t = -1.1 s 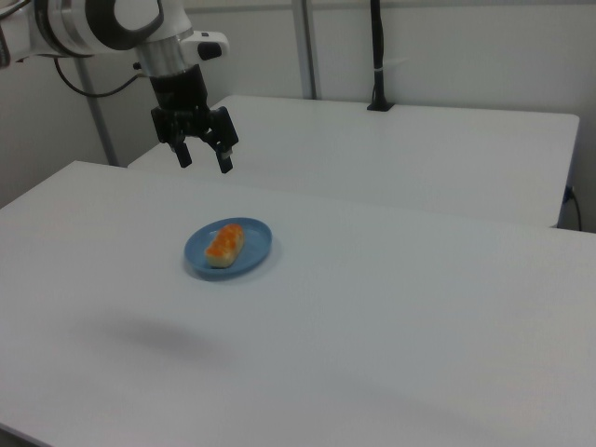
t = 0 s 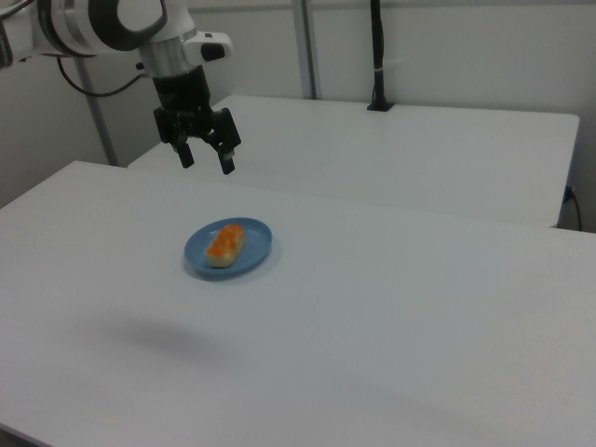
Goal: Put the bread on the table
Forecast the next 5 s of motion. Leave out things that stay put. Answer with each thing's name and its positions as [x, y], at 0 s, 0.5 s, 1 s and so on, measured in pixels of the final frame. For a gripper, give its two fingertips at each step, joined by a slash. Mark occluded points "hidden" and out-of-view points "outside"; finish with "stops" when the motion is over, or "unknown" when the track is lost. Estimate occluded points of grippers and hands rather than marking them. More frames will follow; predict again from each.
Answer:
orange-topped bread roll: [224, 246] [224, 246] [224, 246] [225, 246] [226, 246] [227, 247] [220, 246] [202, 242] [184, 240] [178, 269] [171, 297]
gripper: [228, 172]/[191, 167] [227, 173]/[190, 167] [227, 179]/[190, 172] [230, 202]/[194, 195] [233, 235]/[199, 230] [241, 250]/[209, 245] [235, 251]/[222, 249] [227, 218]/[214, 216] [192, 247]/[177, 245] [174, 302]/[156, 300] [189, 312]/[154, 310]

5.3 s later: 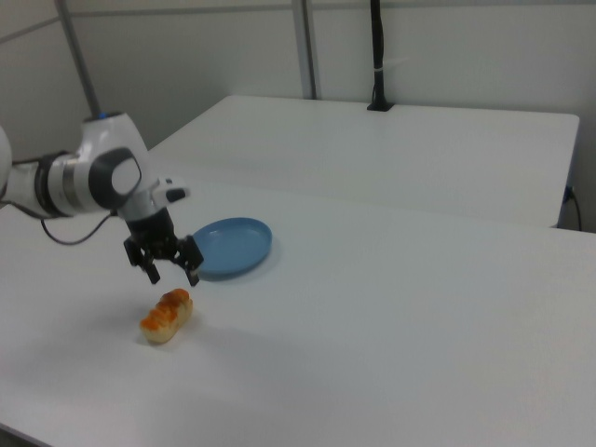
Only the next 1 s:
gripper: [193, 286]/[157, 284] [189, 218]/[153, 217] [188, 187]/[152, 184]

